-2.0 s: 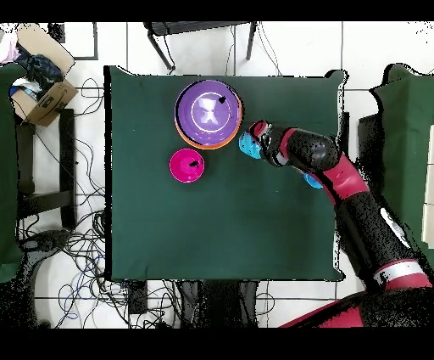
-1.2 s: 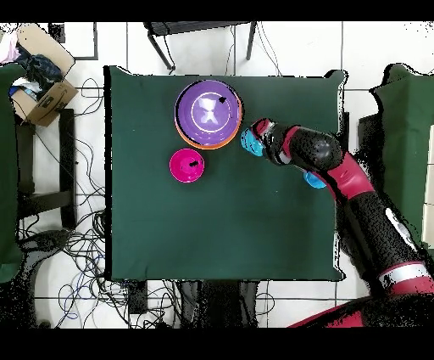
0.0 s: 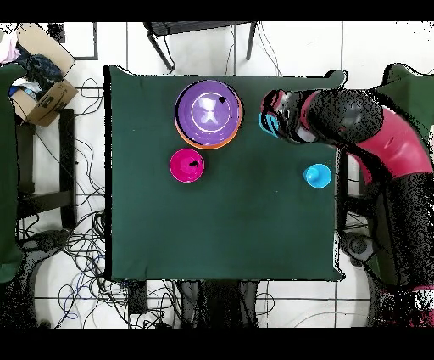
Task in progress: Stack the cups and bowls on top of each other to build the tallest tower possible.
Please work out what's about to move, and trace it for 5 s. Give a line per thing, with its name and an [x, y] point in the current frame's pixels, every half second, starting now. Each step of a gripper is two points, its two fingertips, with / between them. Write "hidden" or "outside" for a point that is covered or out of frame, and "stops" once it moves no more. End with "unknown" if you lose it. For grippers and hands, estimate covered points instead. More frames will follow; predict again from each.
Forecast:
turquoise bowl: [277, 122] [286, 94] [297, 72] [292, 66] [273, 61] hidden hidden hidden hidden hidden hidden
gripper: [272, 104]/[272, 104] [276, 77]/[276, 77] [288, 44]/[288, 44] [278, 42]/[278, 42] [260, 34]/[260, 34] [256, 19]/[256, 19] [251, 25]/[251, 25] [234, 42]/[234, 42] [231, 43]/[231, 43] [237, 44]/[237, 44] [244, 46]/[244, 46]

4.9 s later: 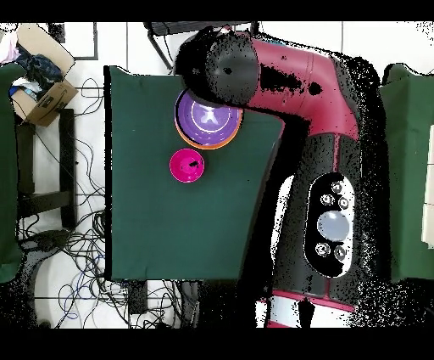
turquoise bowl: hidden [266, 64] [262, 62] hidden [239, 64] [235, 70] [232, 80] [231, 85] [231, 88] [230, 93] [227, 99]
gripper: [243, 46]/[243, 46] [244, 47]/[244, 47] [233, 44]/[233, 44] [226, 47]/[226, 47] [223, 48]/[223, 48] [223, 56]/[223, 56] [220, 68]/[220, 68] [219, 73]/[219, 73] [219, 75]/[219, 75] [218, 81]/[218, 81] [217, 88]/[217, 88]

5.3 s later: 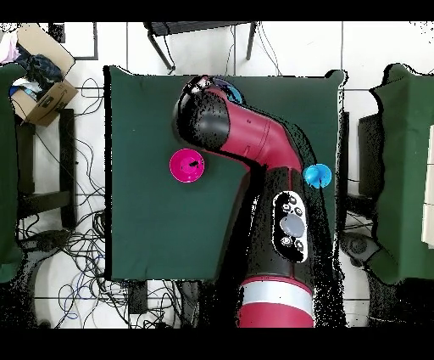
turquoise bowl: [224, 101] [217, 103] [216, 104] [222, 106] [226, 108] [227, 109] [226, 110] [230, 98] [236, 85] stops
purple bowl: [208, 111] [208, 111] [208, 111] [208, 111] [211, 110] [212, 110] [216, 106] [228, 94] stops
gripper: [214, 90]/[214, 90] [207, 91]/[207, 91] [206, 92]/[206, 92] [212, 93]/[212, 93] [216, 94]/[216, 94] [216, 96]/[216, 96] [213, 96]/[218, 100] [210, 92]/[221, 103] stops

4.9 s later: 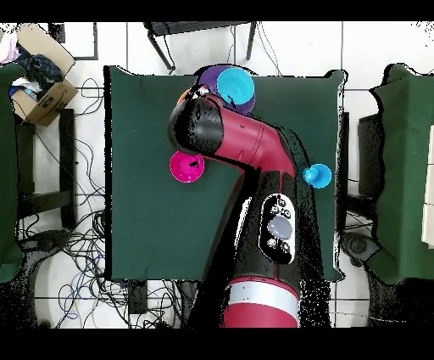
gripper: [210, 92]/[222, 103] [211, 91]/[223, 103] [215, 84]/[228, 98] [208, 77]/[222, 91] [199, 77]/[214, 92] [209, 57]/[225, 72] [224, 55]/[238, 70] [231, 61]/[245, 75] [237, 69]/[249, 83] [240, 67]/[251, 80] [229, 78]/[241, 90]

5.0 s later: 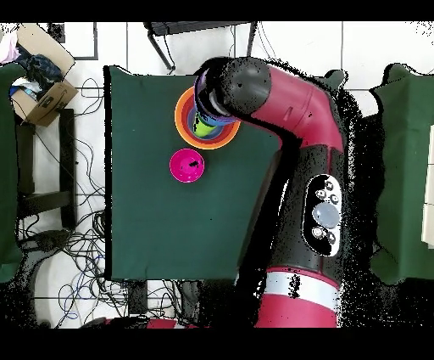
gripper: [229, 78]/[241, 90] [218, 80]/[230, 93] [229, 85]/[240, 98] [233, 98]/[243, 111] [222, 101]/[232, 113] [212, 101]/[223, 113] [208, 102]/[218, 114] [209, 109]/[219, 121] [210, 120]/[220, 130] [209, 125]/[219, 135] [203, 127]/[213, 137]

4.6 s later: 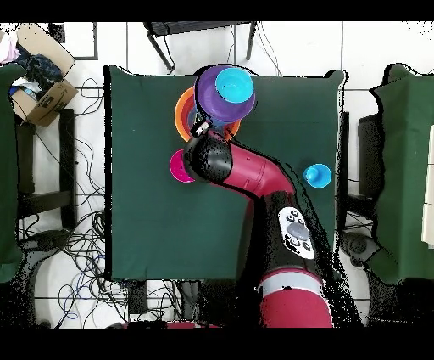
gripper: [208, 126]/[217, 136] [200, 127]/[210, 137] [197, 130]/[204, 136] [195, 137]/[195, 137] [191, 136]/[195, 140] [189, 135]/[199, 144] [202, 145]/[212, 154] [212, 151]/[222, 160] [209, 158]/[218, 167] [206, 156]/[215, 164] [206, 147]/[216, 156]

